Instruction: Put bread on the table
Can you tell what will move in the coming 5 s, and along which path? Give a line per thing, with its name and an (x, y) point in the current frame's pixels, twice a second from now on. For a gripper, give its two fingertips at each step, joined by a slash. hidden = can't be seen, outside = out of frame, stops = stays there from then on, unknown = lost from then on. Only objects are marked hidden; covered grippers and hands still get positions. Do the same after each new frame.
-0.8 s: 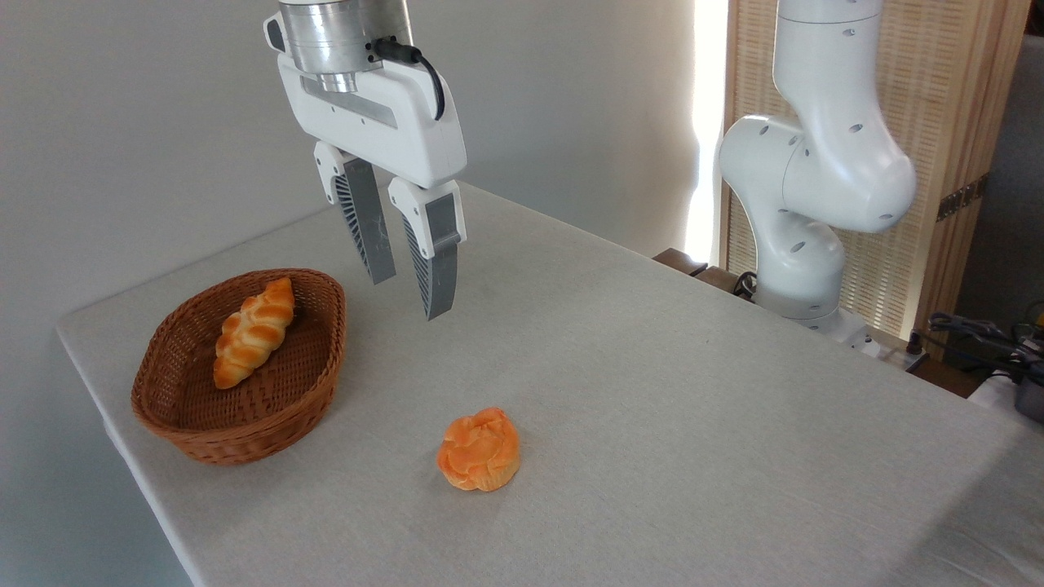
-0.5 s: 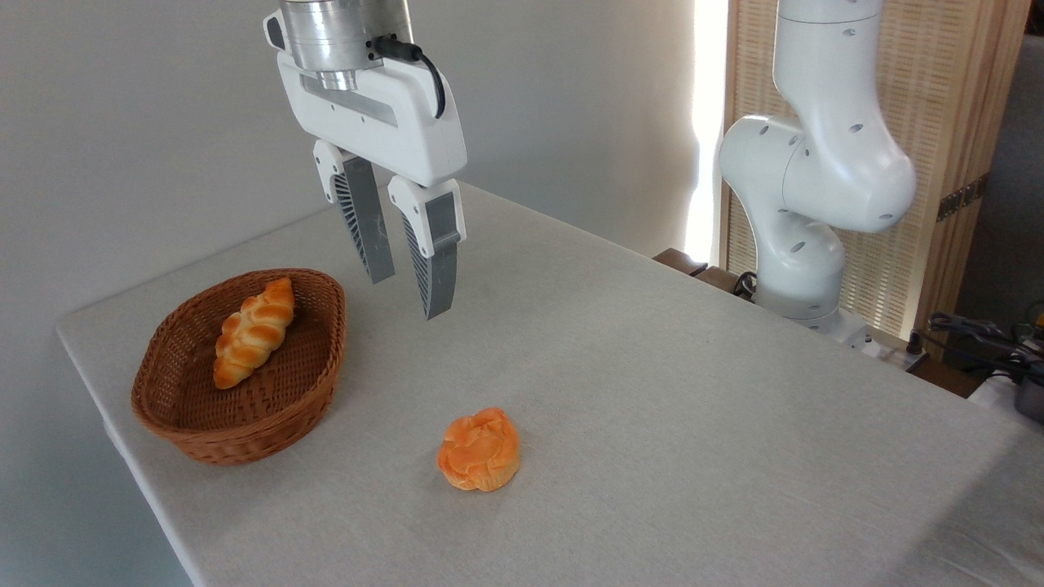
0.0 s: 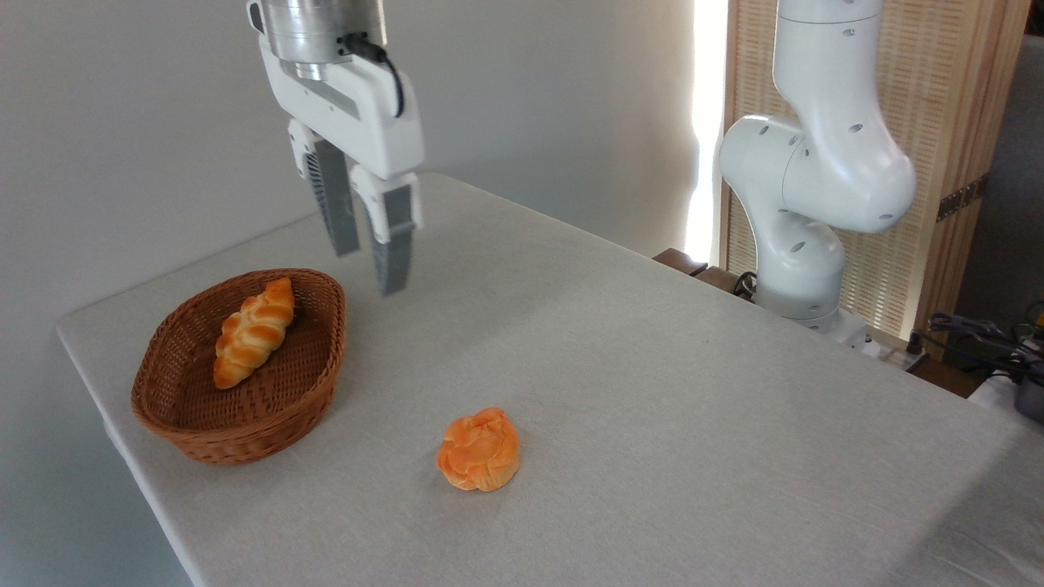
long braided bread: (254, 333) (254, 333) (254, 333) (254, 333) (252, 335) (250, 336) (239, 341) (246, 347) (349, 339) (452, 331) (475, 335)
robot gripper: (346, 253)/(393, 292) (272, 266)/(323, 306) (228, 284)/(284, 321) (228, 309)/(289, 339) (232, 322)/(283, 346) (236, 325)/(278, 347) (229, 329)/(265, 347) (239, 332)/(268, 345) (341, 328)/(362, 342) (443, 324)/(456, 340) (454, 312)/(468, 334)

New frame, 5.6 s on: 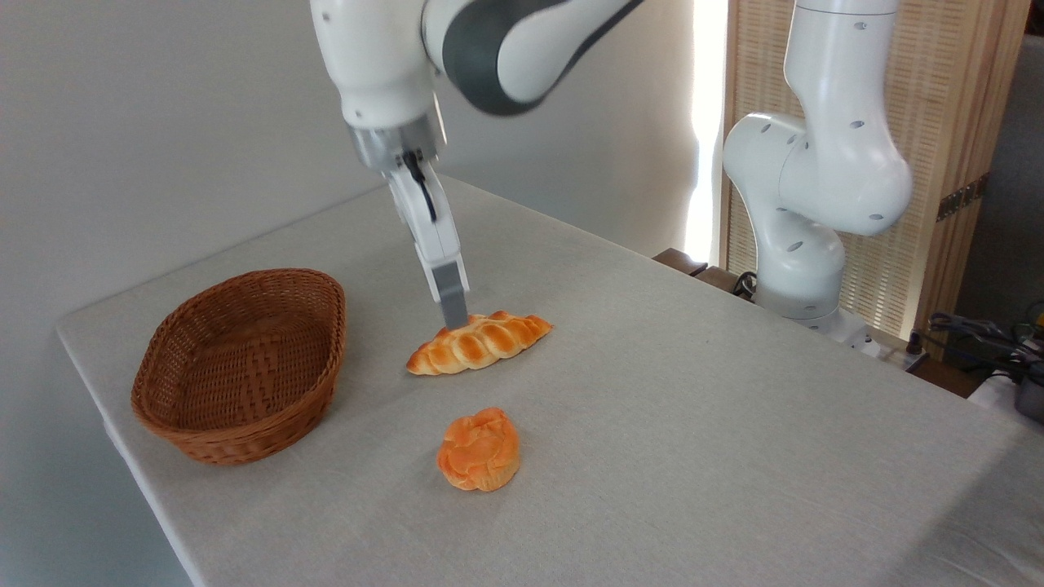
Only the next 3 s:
robot gripper: (440, 297)/(457, 326) (379, 248)/(421, 294) (375, 247)/(417, 290) (386, 255)/(428, 294) (381, 261)/(429, 299) (378, 267)/(431, 304) (382, 271)/(436, 308)

